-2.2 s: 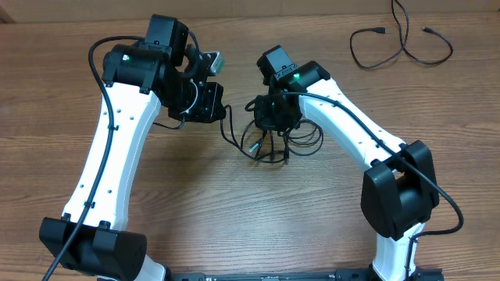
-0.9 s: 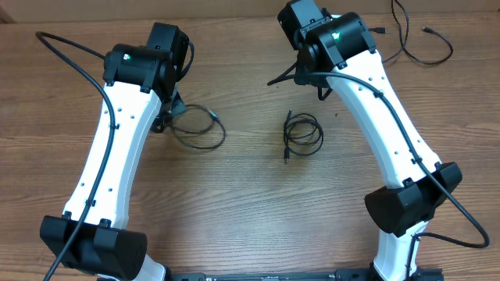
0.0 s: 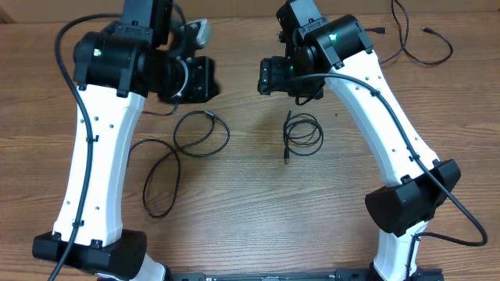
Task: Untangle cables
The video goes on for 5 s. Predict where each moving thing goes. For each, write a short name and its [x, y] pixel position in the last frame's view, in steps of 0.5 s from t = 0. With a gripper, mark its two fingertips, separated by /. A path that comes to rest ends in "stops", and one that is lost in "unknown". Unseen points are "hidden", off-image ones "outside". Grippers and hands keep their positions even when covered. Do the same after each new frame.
long black cable with silver plug: [178, 156] [178, 156] [178, 156] [178, 156] [178, 156] [178, 156] [179, 152] [189, 126] [221, 82] [228, 83] [235, 85]
robot's left gripper: [216, 90]/[216, 90] [131, 118]/[173, 98] [144, 150]/[180, 131] [132, 181]/[163, 159] [145, 184]/[161, 173] [135, 191]/[154, 179] [148, 194]/[149, 193] [181, 144]/[181, 144] [189, 80]/[189, 80] [206, 95]/[206, 95] [224, 75]/[224, 75]
robot's right gripper: [262, 90]/[295, 92] [257, 88]/[296, 91] [258, 90]/[297, 92] [256, 87]/[296, 90] [257, 92]/[296, 94] [257, 95]/[295, 97] [256, 96]/[295, 98] [255, 96]/[294, 99] [242, 101]/[277, 102] [232, 94]/[265, 96] [242, 106]/[280, 103]

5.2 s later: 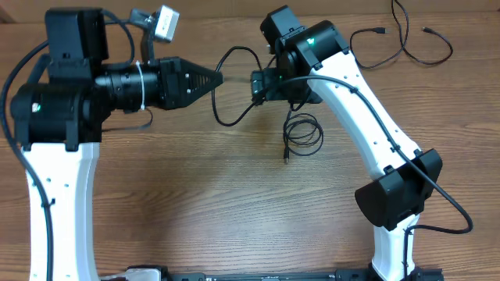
long black cable with silver plug: [238, 86] [230, 88] [220, 93] [206, 104] [182, 105] [163, 125] [160, 131] [176, 121] [190, 116] [214, 114] [209, 116]
robot's left gripper: [218, 79]/[218, 79] [180, 94]/[180, 94] [140, 115]/[140, 115] [115, 126]/[115, 125] [106, 127]/[106, 127] [106, 127]/[106, 127] [118, 115]/[118, 115] [147, 92]/[147, 92] [164, 83]/[164, 83] [186, 82]/[186, 82] [184, 89]/[184, 89]
robot's right gripper: [263, 99]/[303, 98] [310, 80]/[350, 88] [306, 77]/[344, 86] [306, 74]/[344, 83] [306, 71]/[344, 80] [291, 72]/[326, 80] [265, 69]/[291, 77] [226, 92]/[245, 92] [218, 103]/[228, 98] [193, 123]/[206, 110] [189, 121]/[200, 112]

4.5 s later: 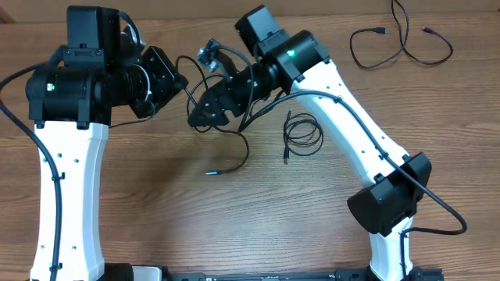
long black cable with silver plug: [214, 114] [209, 116] [205, 116] [205, 127] [220, 84] [324, 37] [408, 48] [402, 50] [368, 55] [372, 52] [376, 43]
robot's left gripper: [186, 82]/[186, 82] [184, 89]/[184, 89] [176, 93]/[176, 93] [171, 100]/[180, 92] [160, 114]/[195, 84] stops
robot's right gripper: [193, 123]/[206, 110] [189, 121]/[200, 112] [191, 117]/[198, 112] [194, 111]/[194, 111] [231, 47]/[231, 47] outside outside outside outside outside outside

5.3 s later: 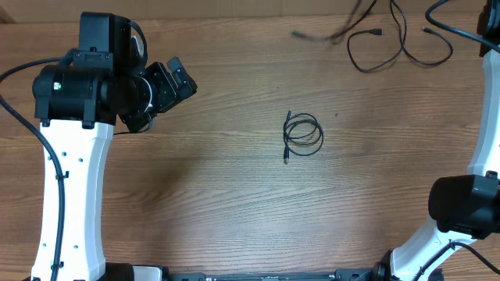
long black cable with silver plug: [348, 20] [352, 48] [452, 61] [462, 98] [456, 103] [434, 76] [421, 57] [411, 62] [405, 76] [416, 89] [416, 99]
robot's right gripper: outside outside outside outside outside outside outside outside [454, 16]/[454, 16] [486, 48]/[486, 48] [440, 53]/[459, 72]

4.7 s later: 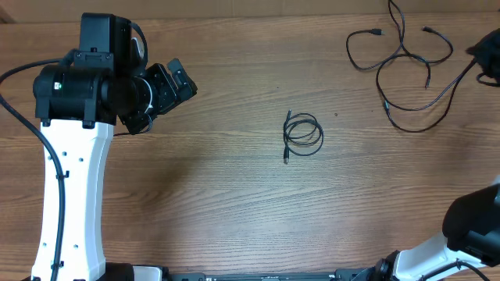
long black cable with silver plug: [420, 94] [415, 99] [412, 100] [415, 103] [417, 106] stops
robot's right gripper: [478, 53]/[479, 55] [433, 53]/[458, 76] [415, 60]/[446, 82] [398, 78]/[426, 100] [448, 19]/[479, 46] [403, 51]/[433, 72] [389, 93]/[409, 105] [386, 100]/[405, 112] [379, 94]/[401, 103] [376, 100]/[394, 106] [377, 107]/[390, 110]

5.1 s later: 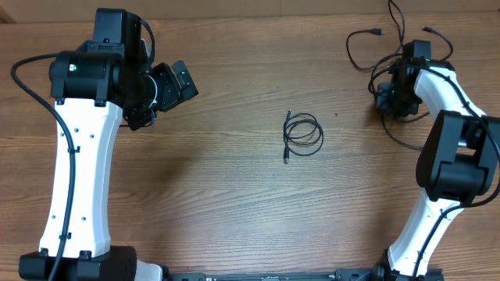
long black cable with silver plug: [417, 108] [415, 107] [411, 107] [404, 110] [400, 112] [400, 112] [399, 107] [400, 104] [401, 101] stops
robot's right gripper: [379, 110]/[387, 111] [374, 113]/[374, 113] [369, 97]/[369, 97] [353, 101]/[376, 100] [412, 106]/[442, 128] [440, 124]/[463, 155] [447, 137]/[451, 142] [458, 118]/[458, 118] [459, 93]/[463, 99] [465, 68]/[487, 97] [435, 111]/[456, 141]

